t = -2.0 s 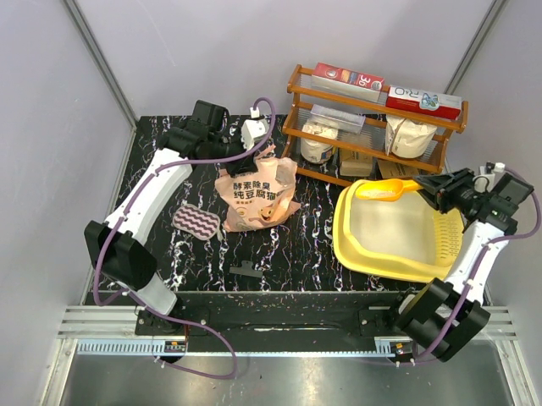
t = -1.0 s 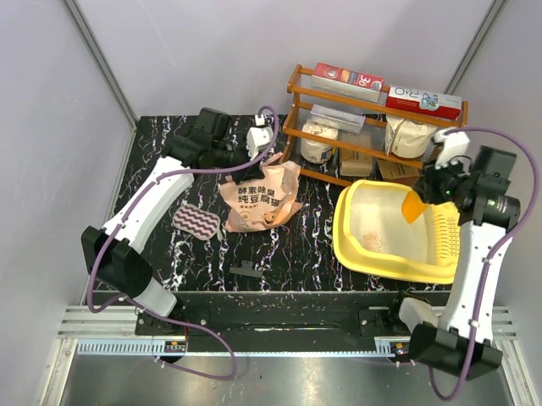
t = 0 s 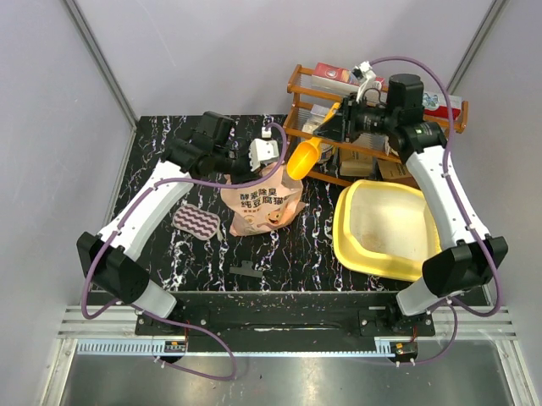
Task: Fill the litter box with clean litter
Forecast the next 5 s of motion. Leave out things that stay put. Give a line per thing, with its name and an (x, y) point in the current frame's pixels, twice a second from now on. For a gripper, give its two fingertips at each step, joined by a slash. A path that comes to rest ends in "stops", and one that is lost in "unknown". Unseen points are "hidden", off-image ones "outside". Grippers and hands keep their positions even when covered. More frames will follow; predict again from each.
orange plastic scoop: (311, 146) (299, 163) (291, 172) (288, 175) (288, 174) (306, 169) (307, 172) (309, 172) (314, 171) (333, 166) (369, 170)
robot's right gripper: (314, 133)/(317, 131) (291, 157)/(296, 154) (287, 166)/(294, 164) (280, 169)/(286, 169) (285, 165)/(289, 168) (314, 157)/(316, 162) (318, 161)/(319, 166) (322, 161)/(321, 166) (326, 161)/(325, 166) (346, 156)/(344, 162) (393, 158)/(392, 163)

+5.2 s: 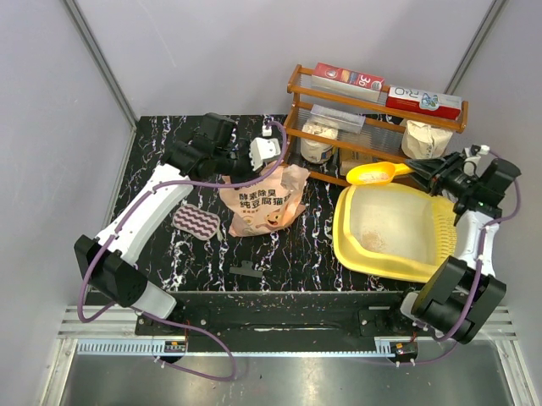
orange plastic scoop: (384, 173) (403, 193) (430, 203) (423, 204) (380, 144) (341, 149) (304, 166) (294, 172) (290, 176) (287, 175) (306, 170)
robot's left gripper: (263, 178)/(263, 178) (265, 183)/(265, 183) (269, 182)/(269, 182) (269, 182)/(269, 182) (269, 181)/(269, 181) (269, 180)/(269, 180) (266, 178)/(266, 178) (267, 174)/(267, 174) (270, 170)/(270, 170) (269, 170)/(269, 170) (268, 174)/(268, 174)
robot's right gripper: (405, 162)/(404, 167) (422, 184)/(423, 188) (442, 187)/(448, 190) (424, 190)/(432, 188) (403, 124)/(409, 123) (311, 133)/(316, 133) (295, 158)/(301, 157) (288, 168)/(294, 167) (282, 173)/(288, 173) (281, 168)/(284, 171) (315, 158)/(316, 163)

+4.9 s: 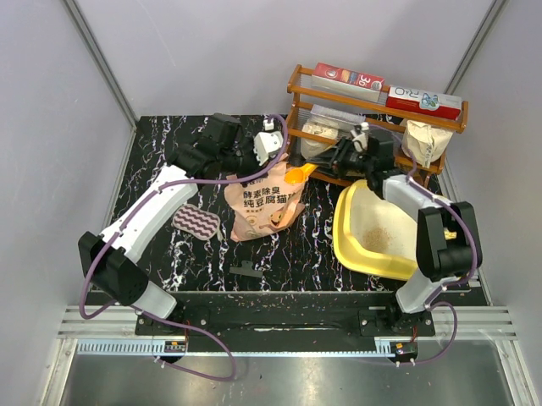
orange plastic scoop: (305, 171) (308, 168) (310, 166) (312, 167) (315, 166) (330, 165) (357, 167) (398, 179) (416, 190) (439, 194) (451, 206)
robot's left gripper: (267, 173)/(267, 173) (267, 175)/(267, 175) (267, 175)/(267, 175) (267, 175)/(267, 175) (266, 175)/(266, 175) (266, 175)/(267, 175) (270, 175)/(270, 175) (275, 177)/(275, 178) (278, 178)/(279, 179) (280, 179)/(281, 180) (282, 179)/(282, 181)
robot's right gripper: (308, 161)/(310, 166) (314, 157)/(316, 162) (317, 156)/(317, 161) (325, 154)/(325, 159) (328, 153)/(327, 159) (345, 152)/(344, 157) (374, 155)/(373, 160) (420, 169)/(418, 174) (440, 180)/(440, 185) (456, 180)/(460, 185) (466, 185)/(473, 188)

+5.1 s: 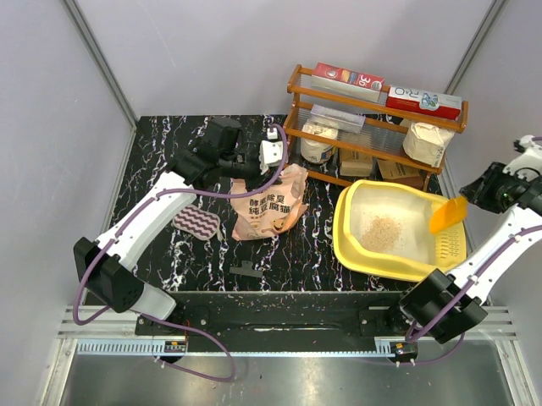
orange plastic scoop: (453, 211) (401, 180) (337, 168) (297, 165) (299, 174) (294, 175) (290, 178) (297, 176) (308, 170) (313, 164) (317, 165)
robot's left gripper: (283, 180)/(283, 182) (284, 181)/(285, 183) (274, 182)/(275, 184) (269, 185)/(270, 186) (271, 187)/(271, 188) (274, 184)/(275, 185) (275, 172)/(275, 173) (273, 172)/(273, 173) stops
robot's right gripper: (462, 190)/(470, 192) (402, 163)/(409, 161) (328, 137)/(332, 136) (293, 153)/(298, 151) (296, 169)/(303, 168) (288, 171)/(294, 172) (286, 171)/(291, 174) (292, 171)/(295, 174) (311, 159)/(313, 164) (324, 152)/(324, 157) (328, 152)/(328, 157)

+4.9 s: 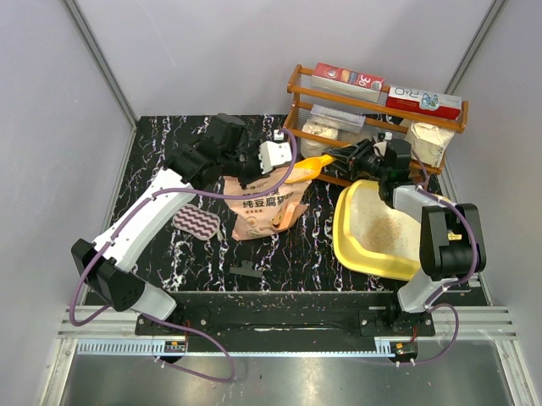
orange plastic scoop: (314, 166) (334, 160) (371, 164) (407, 188) (412, 205) (422, 205) (432, 204) (416, 183) (370, 148) (351, 134) (339, 152)
robot's left gripper: (269, 173)/(270, 175) (269, 174)/(269, 175) (276, 175)/(276, 176) (280, 180)/(280, 182) (280, 183)/(280, 185) (280, 183)/(281, 185) (281, 185)/(281, 188) (281, 186)/(282, 189) (291, 160)/(295, 175) (331, 143)/(337, 155) (340, 145)/(340, 145)
robot's right gripper: (326, 152)/(326, 158) (349, 147)/(348, 153) (391, 152)/(390, 157) (428, 176)/(428, 182) (431, 190)/(434, 195) (434, 180)/(438, 185) (435, 184)/(440, 187) (423, 163)/(431, 162) (374, 127)/(378, 127) (357, 114)/(359, 114) (356, 127)/(358, 127)

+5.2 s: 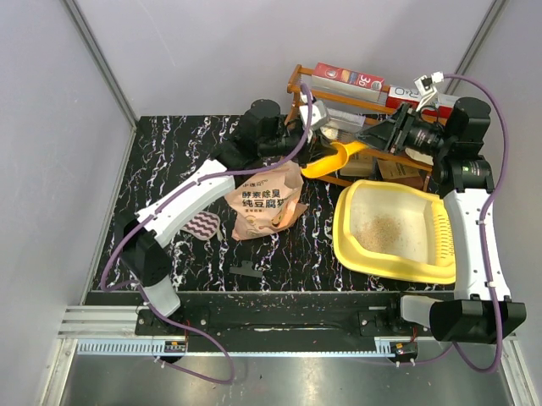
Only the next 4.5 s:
orange plastic scoop: (335, 157) (324, 165) (324, 163) (325, 162) (325, 160) (323, 155) (304, 167) (298, 174) (293, 178) (290, 177)
robot's left gripper: (337, 149)/(337, 149) (320, 155)/(320, 155) (323, 154)/(323, 154) (324, 153)/(324, 153) (322, 147)/(324, 158) (270, 161)/(275, 179) (266, 183)/(266, 183) (267, 185)/(267, 185) (267, 181)/(267, 181) (266, 180)/(266, 180)
robot's right gripper: (354, 135)/(358, 134) (350, 148)/(358, 144) (346, 150)/(351, 149) (345, 151)/(350, 150) (347, 153)/(349, 152) (344, 142)/(347, 140) (312, 162)/(316, 159) (298, 173)/(304, 171) (287, 178)/(292, 178) (282, 176)/(286, 178)

